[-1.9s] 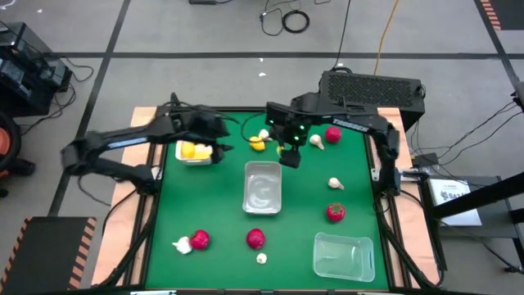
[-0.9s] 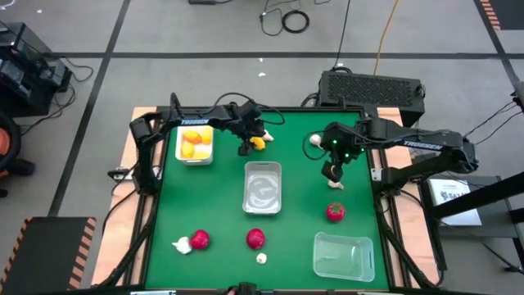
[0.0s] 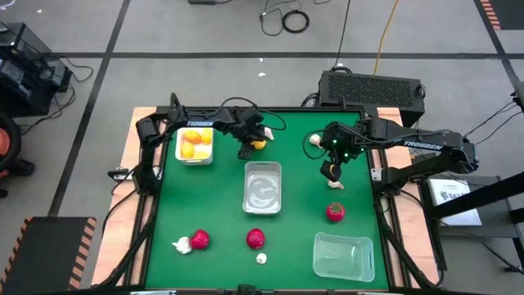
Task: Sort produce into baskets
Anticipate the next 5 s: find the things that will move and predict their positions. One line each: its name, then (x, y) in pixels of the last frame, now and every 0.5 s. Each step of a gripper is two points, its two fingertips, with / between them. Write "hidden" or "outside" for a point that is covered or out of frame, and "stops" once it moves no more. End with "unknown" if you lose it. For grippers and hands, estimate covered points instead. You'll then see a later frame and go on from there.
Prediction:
yellow lemon: (258, 143) (240, 134) (211, 135) (204, 137) (204, 137) (204, 138) hidden hidden (205, 134) stops
robot's left gripper: (255, 140)/(254, 149) (239, 133)/(240, 141) (203, 134)/(208, 142) (194, 139)/(199, 146) (194, 140)/(200, 147) (195, 141)/(200, 148) (193, 139)/(201, 149) (220, 136)/(226, 148) (236, 184)/(232, 200) (196, 226)/(193, 242) (183, 236)/(181, 253)
robot's right gripper: (321, 170)/(328, 157) (319, 169)/(327, 157) (314, 167)/(322, 155) (314, 167)/(321, 155) (308, 163)/(316, 151) (285, 152)/(291, 139) (279, 157)/(285, 144) (294, 168)/(300, 155) (298, 180)/(302, 166) (291, 177)/(293, 161) (288, 175)/(290, 159)

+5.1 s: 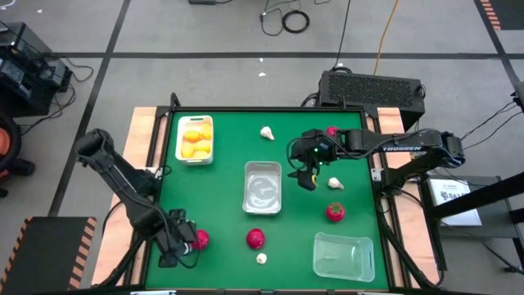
robot's left gripper: (184, 236)/(181, 253) (184, 234)/(181, 251) (185, 236)/(183, 253) (183, 232)/(181, 246) (202, 193)/(204, 206) (253, 172)/(254, 185) (263, 173)/(264, 184) (265, 170)/(266, 186) (270, 157)/(270, 176) (306, 147)/(307, 166) (338, 167)/(336, 186)
robot's right gripper: (288, 175)/(290, 159) (288, 175)/(290, 159) (288, 175)/(290, 159) (288, 175)/(290, 159) (289, 175)/(291, 160) (299, 179)/(305, 165) (304, 183)/(311, 170) (304, 183)/(311, 170) (314, 178)/(321, 165) (338, 176)/(348, 166) (343, 183)/(354, 173)

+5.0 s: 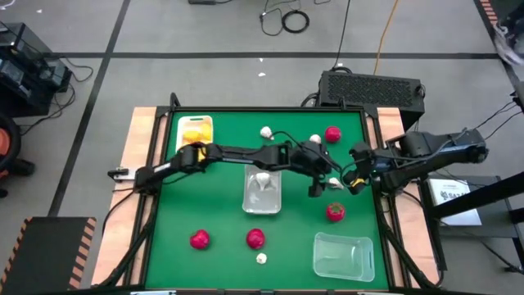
garlic bulb: (335, 183) (335, 183) (335, 183) (335, 183) (335, 183) (335, 183) (330, 183) (303, 177) (275, 171) (266, 177) (261, 186)
robot's left gripper: (338, 167)/(336, 186) (338, 177)/(335, 194) (335, 177)/(333, 194) (336, 176)/(334, 193) (335, 178)/(333, 195) (335, 179)/(334, 193) (334, 180)/(334, 190) (321, 171)/(320, 181) (275, 169)/(273, 179) (252, 176)/(252, 186) (252, 190)/(251, 200)
robot's right gripper: (343, 183)/(354, 173) (348, 189)/(360, 182) (348, 189)/(360, 182) (348, 189)/(360, 182) (348, 189)/(360, 182) (348, 189)/(360, 182) (348, 189)/(360, 182) (346, 183)/(358, 175) (338, 169)/(350, 160) (323, 158)/(334, 146) (304, 157)/(311, 143)

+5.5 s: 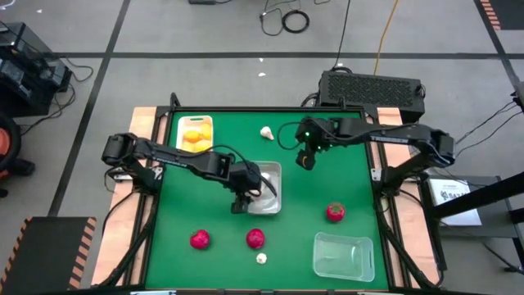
garlic bulb: hidden (316, 141) (318, 143) (322, 146) (325, 147) (325, 147) (318, 149) (280, 168) hidden hidden (255, 185)
robot's left gripper: (253, 188)/(252, 201) (240, 173)/(242, 187) (238, 159)/(243, 173) (238, 160)/(244, 173) (238, 160)/(244, 173) (238, 160)/(244, 173) (238, 162)/(243, 176) (223, 158)/(225, 172) (226, 174)/(226, 189) (231, 173)/(231, 188) (235, 170)/(237, 184)
robot's right gripper: (299, 154)/(306, 140) (303, 140)/(313, 130) (306, 146)/(315, 135) (316, 147)/(325, 136) (319, 152)/(328, 141) (320, 153)/(327, 144) (315, 150)/(320, 144) (272, 171)/(277, 167) (261, 186)/(267, 183) (264, 184)/(273, 180) (265, 189)/(273, 182)

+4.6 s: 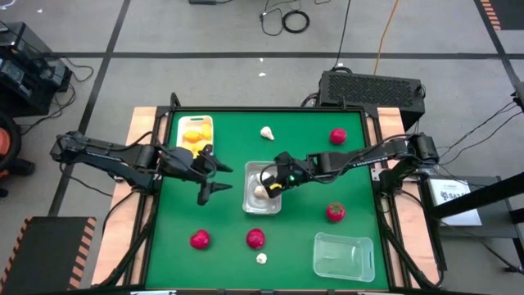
garlic bulb: (266, 133) (266, 133) (266, 133) (266, 133) (267, 133) (269, 136) (269, 137) (268, 135) (264, 157) (260, 180) (257, 198)
robot's left gripper: (233, 172)/(232, 186) (237, 171)/(238, 184) (245, 175)/(248, 188) (245, 177)/(248, 190) (243, 175)/(247, 187) (241, 175)/(245, 188) (241, 176)/(244, 189) (237, 183)/(239, 196) (230, 186)/(229, 200) (230, 189)/(228, 203) (236, 189)/(234, 204)
robot's right gripper: (264, 186)/(273, 181) (265, 187)/(273, 180) (266, 152)/(274, 147) (266, 133)/(274, 128) (261, 129)/(270, 123) (264, 138)/(273, 131) (266, 139)/(272, 134) (262, 136)/(269, 131) (252, 168)/(259, 163) (257, 185)/(265, 179) (257, 190)/(268, 181)

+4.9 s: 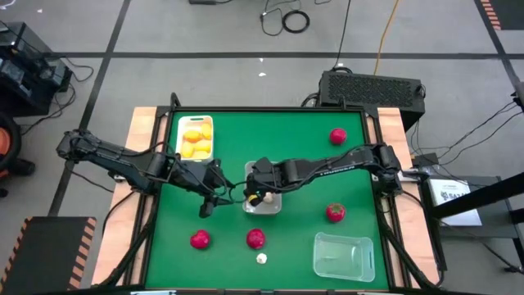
small garlic bulb: (261, 258) (261, 258) (261, 258) (261, 258) (261, 258) (261, 258) (262, 258) (263, 255) (259, 217) (261, 191) hidden
robot's left gripper: (235, 188)/(233, 203) (235, 205)/(235, 219) (260, 251)/(258, 268) (265, 257)/(262, 273) (262, 254)/(260, 263) (261, 256)/(260, 262) (262, 258)/(262, 262) (264, 261)/(264, 261) (260, 221)/(260, 221) (255, 197)/(255, 198) (253, 191)/(253, 191)
robot's right gripper: (256, 187)/(268, 179) (271, 208)/(280, 194) (294, 234)/(301, 218) (304, 247)/(312, 231) (300, 242)/(309, 226) (298, 237)/(306, 221) (297, 236)/(305, 220) (297, 235)/(305, 220) (288, 221)/(298, 207) (283, 208)/(295, 196) (297, 206)/(310, 196)

